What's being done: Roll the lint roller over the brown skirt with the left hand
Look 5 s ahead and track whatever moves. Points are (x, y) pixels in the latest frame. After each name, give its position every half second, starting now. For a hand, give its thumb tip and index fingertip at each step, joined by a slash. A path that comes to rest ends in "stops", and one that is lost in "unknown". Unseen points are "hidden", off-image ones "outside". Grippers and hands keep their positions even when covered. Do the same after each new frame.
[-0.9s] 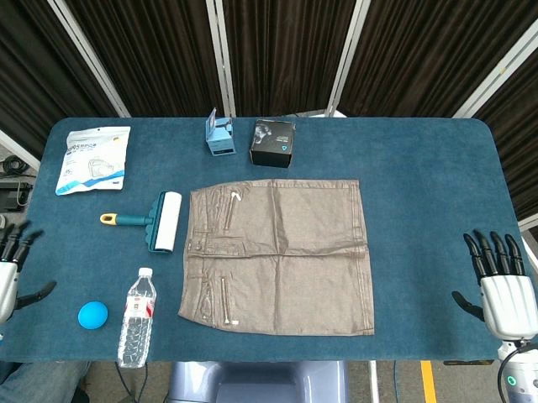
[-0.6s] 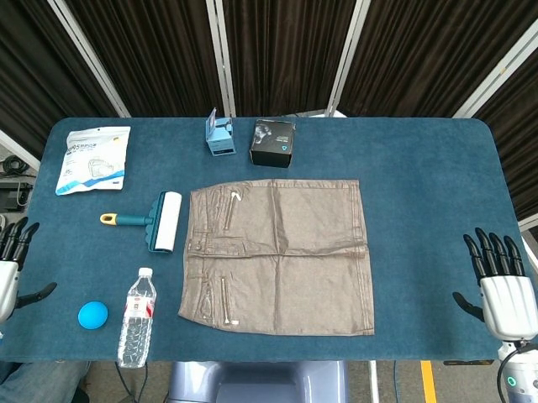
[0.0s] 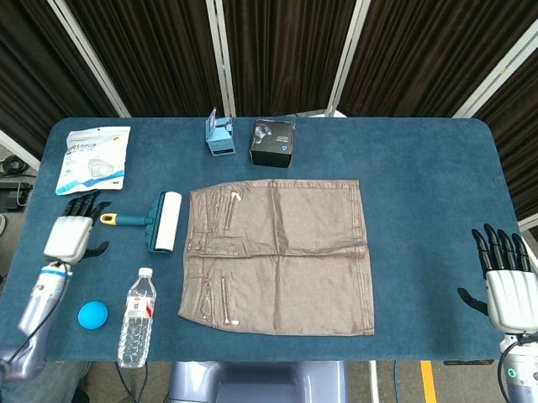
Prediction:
teal lint roller with white roll: (151, 222) (151, 222) (151, 222) (154, 217) (175, 213) (201, 214) (220, 224) (263, 245) (283, 257) (245, 238) (188, 221)
left robot hand: (108, 242)/(110, 202) (129, 229)/(134, 207) (137, 228)/(143, 205) (142, 226)/(147, 206) (163, 220)/(169, 202) (190, 219)/(201, 199) (213, 230)/(225, 210) (257, 250)/(269, 232) (279, 264)/(291, 247) (245, 245)/(256, 227) (187, 228)/(198, 209)
right robot hand: (459, 289)/(473, 230) (465, 287)/(481, 228) (463, 286)/(479, 228) (464, 286)/(480, 228) (467, 285)/(486, 226) (473, 282)/(496, 223) (477, 280)/(504, 221) (484, 278)/(514, 219) (491, 279)/(524, 219) stops

